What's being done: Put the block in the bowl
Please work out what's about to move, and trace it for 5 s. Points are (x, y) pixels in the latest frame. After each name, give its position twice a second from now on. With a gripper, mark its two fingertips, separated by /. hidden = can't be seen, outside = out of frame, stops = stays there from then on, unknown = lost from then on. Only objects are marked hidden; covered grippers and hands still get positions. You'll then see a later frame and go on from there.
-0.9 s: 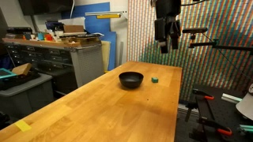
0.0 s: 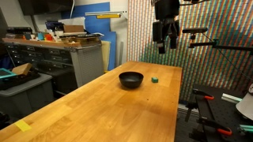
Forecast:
gripper: (173, 49)/(162, 54) (170, 49)/(158, 53) (169, 49)/(156, 51) (168, 54)/(156, 56) (166, 63)/(155, 65) (165, 69)/(155, 71) (163, 74)/(153, 76) (161, 77)/(151, 78) (158, 79)/(151, 80) (157, 80)/(152, 81) (156, 77)/(152, 78)

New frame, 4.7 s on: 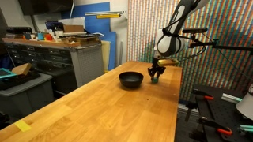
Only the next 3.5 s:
green block: (155, 80) (152, 71) (149, 63) (143, 66) (137, 72) (131, 77) (131, 80) (131, 81)
gripper: (156, 79)/(152, 80) (155, 73)/(151, 75) (151, 62)/(147, 64) (140, 60)/(137, 62) (136, 70)/(132, 72) (132, 75)/(128, 77) (133, 77)/(127, 80) (133, 70)/(124, 74)

